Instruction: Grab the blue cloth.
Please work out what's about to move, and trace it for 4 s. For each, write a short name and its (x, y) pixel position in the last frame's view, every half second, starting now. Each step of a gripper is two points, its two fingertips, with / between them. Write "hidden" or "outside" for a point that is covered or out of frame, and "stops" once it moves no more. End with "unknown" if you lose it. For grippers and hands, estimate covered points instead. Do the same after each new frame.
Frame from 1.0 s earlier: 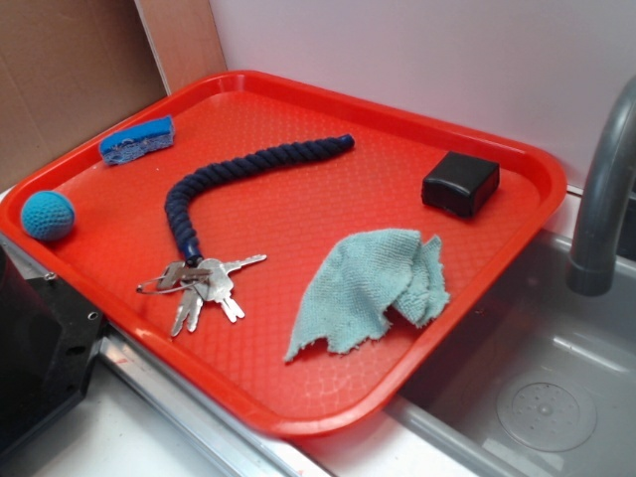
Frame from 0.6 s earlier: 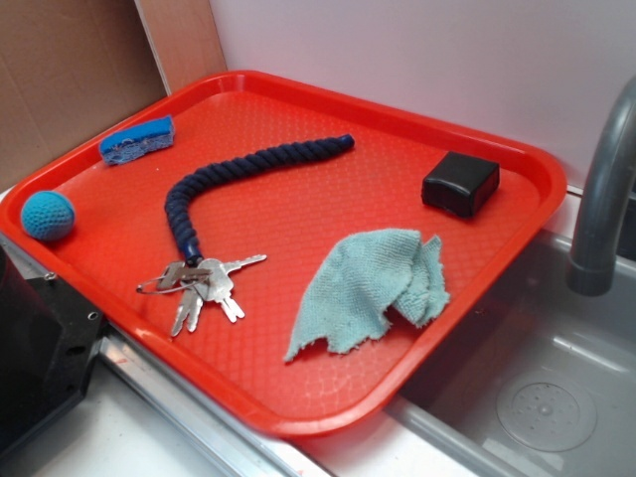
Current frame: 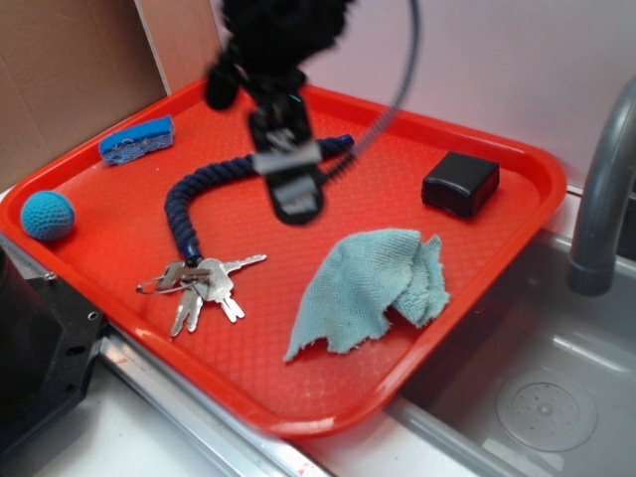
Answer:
light blue cloth: (368, 288) (368, 288) (368, 288) (368, 289) (369, 290) (374, 284) (372, 279) (216, 143) (101, 42)
robot's right gripper: (288, 137)/(303, 190) (340, 249)/(296, 322) (340, 269)/(301, 345) (340, 176)/(319, 246) (392, 225)/(373, 284) (414, 257)/(394, 301) (401, 258)/(392, 279) (246, 130)/(246, 147) outside

